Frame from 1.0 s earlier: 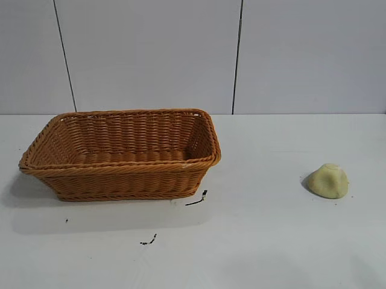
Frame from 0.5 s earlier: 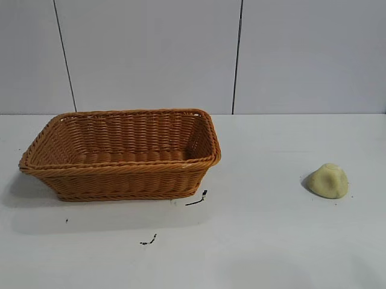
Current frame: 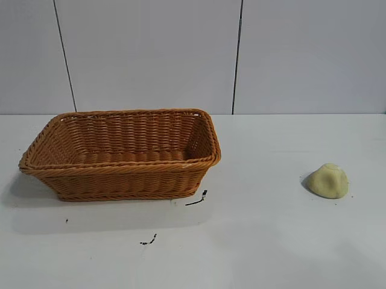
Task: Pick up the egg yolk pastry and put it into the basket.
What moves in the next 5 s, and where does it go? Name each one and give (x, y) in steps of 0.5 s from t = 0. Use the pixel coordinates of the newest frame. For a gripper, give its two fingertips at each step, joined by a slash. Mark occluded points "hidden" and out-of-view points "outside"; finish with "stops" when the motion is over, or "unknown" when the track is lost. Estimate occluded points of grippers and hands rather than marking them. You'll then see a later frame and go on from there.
pale yellow egg yolk pastry: (328, 181) (328, 181) (328, 181) (328, 181) (328, 181) (328, 177) (328, 160) (327, 143) (307, 85) (232, 72) (165, 105)
black robot gripper: outside outside (323, 140)/(383, 138) (308, 163)/(364, 162) (300, 173)/(354, 171) (298, 173)/(348, 170) (305, 162)/(345, 155) (312, 151)/(342, 139) (294, 94)/(321, 80) (219, 81)/(245, 66) (149, 108)/(179, 92)

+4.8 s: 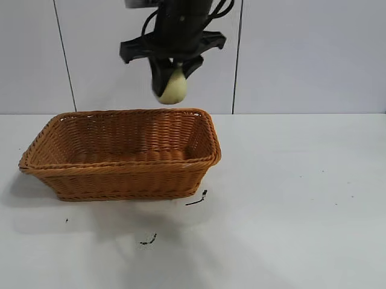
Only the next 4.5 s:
pale yellow egg yolk pastry: (171, 87) (159, 125) (150, 154) stops
black robot gripper: (159, 96)/(183, 80) (138, 120)/(175, 105) (129, 125)/(177, 112) (180, 77)/(228, 68) (289, 57)/(339, 54) (319, 41)/(372, 41) (376, 20)/(385, 20) outside outside outside

